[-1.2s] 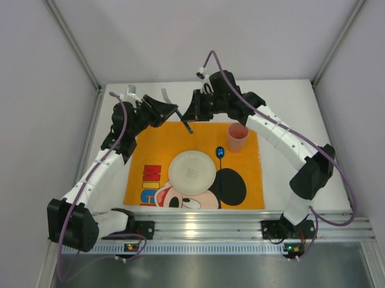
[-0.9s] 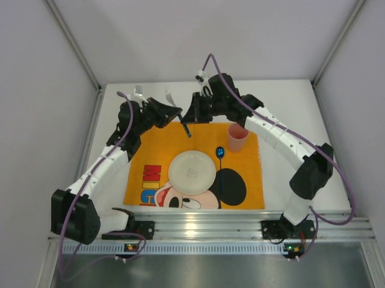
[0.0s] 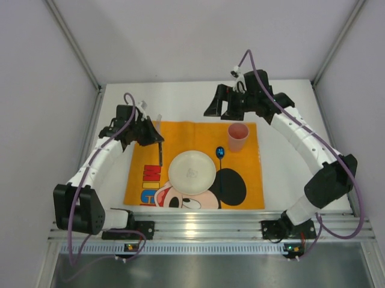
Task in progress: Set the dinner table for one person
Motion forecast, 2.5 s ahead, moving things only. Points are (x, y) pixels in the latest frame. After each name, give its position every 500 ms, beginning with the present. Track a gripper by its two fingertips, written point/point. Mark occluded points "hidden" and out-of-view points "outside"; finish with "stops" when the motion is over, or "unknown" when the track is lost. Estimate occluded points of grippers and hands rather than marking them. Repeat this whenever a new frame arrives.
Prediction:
fork with dark handle: (159, 140) (159, 162) (157, 170) stops
robot's left gripper: (163, 140)/(163, 140) (162, 163)/(162, 163) (157, 168)/(158, 168) (146, 161)/(159, 156) (122, 140)/(141, 134) (118, 146)/(138, 139)
robot's right gripper: (204, 114)/(220, 117) (209, 123)/(225, 126) (210, 123)/(226, 126) (211, 123)/(228, 125) (249, 137)/(272, 137) (271, 152)/(295, 157)

